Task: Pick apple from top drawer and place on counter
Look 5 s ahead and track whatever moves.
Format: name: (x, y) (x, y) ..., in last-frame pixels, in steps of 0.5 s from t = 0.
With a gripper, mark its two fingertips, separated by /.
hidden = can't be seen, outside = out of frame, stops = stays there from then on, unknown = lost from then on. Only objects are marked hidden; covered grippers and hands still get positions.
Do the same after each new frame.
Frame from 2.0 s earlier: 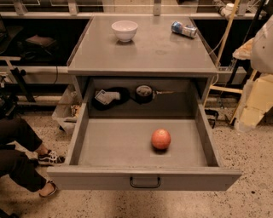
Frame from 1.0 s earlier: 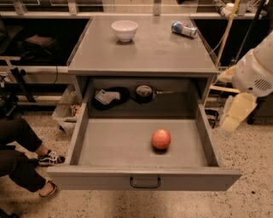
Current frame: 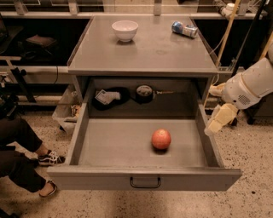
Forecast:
red apple: (161, 139) (161, 139) (161, 139) (161, 139) (161, 139) (161, 139) (161, 139) (161, 138) (163, 134) (168, 123) (179, 98)
robot gripper: (207, 133)/(209, 90) (190, 137)/(194, 100) (183, 141)/(190, 104) (179, 146)/(187, 108) (175, 151)/(182, 113) (168, 152)/(173, 117) (160, 154)/(165, 120) (157, 149)/(159, 127) (158, 143)/(159, 127) (164, 132)/(165, 116) (174, 106)/(176, 91)

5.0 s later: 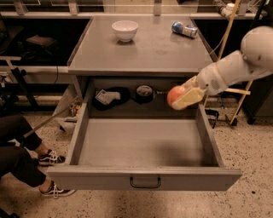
red apple: (179, 98) (169, 73) (166, 57) (165, 46) (164, 34) (173, 36) (181, 38) (179, 48) (179, 49) (180, 48) (181, 50)
robot gripper: (174, 106)/(176, 91) (165, 80)/(167, 66) (160, 64)/(163, 51) (158, 53)/(162, 40) (157, 41)/(161, 29) (164, 43)/(168, 31) (172, 46)/(176, 33) (171, 55)/(175, 42) (171, 55)/(174, 43) (171, 55)/(175, 42) (171, 54)/(178, 38)

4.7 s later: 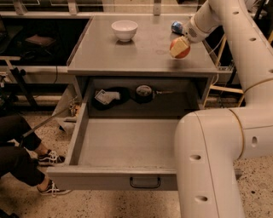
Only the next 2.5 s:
red apple: (180, 48) (181, 51) (183, 54) (179, 54) stops
robot gripper: (171, 55)/(176, 41) (171, 53)/(179, 36) (171, 51)/(181, 31) (192, 20)/(200, 8) outside outside

